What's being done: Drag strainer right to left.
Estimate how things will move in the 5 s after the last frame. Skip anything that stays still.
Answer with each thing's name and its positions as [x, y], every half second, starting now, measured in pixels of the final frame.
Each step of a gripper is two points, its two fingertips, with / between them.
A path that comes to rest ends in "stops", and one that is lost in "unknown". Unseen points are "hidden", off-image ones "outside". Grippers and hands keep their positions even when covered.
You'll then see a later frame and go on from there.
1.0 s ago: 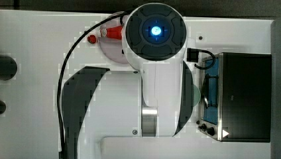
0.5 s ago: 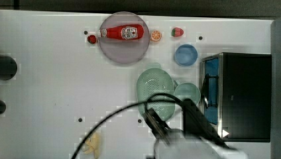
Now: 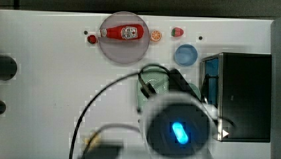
green oval strainer: [156, 95] [156, 95] [155, 95] [151, 97] [145, 99] [136, 100] [121, 100] [105, 100] [91, 98] [76, 95] [64, 95]
gripper: [168, 120]/[150, 94] [151, 114]/[144, 94] [143, 103]/[140, 83] [141, 104]/[139, 86] [131, 106]/[130, 89] [122, 108]/[122, 91] [107, 105]/[106, 88] [93, 109]/[93, 91] [76, 102]/[77, 85] [67, 98]/[69, 80] [51, 100]/[51, 82]

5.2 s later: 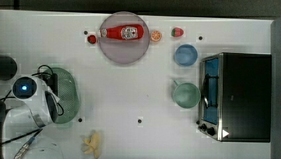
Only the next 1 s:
gripper: [46, 101]/[46, 83] [52, 112]/[51, 94] [74, 85]/[61, 63]

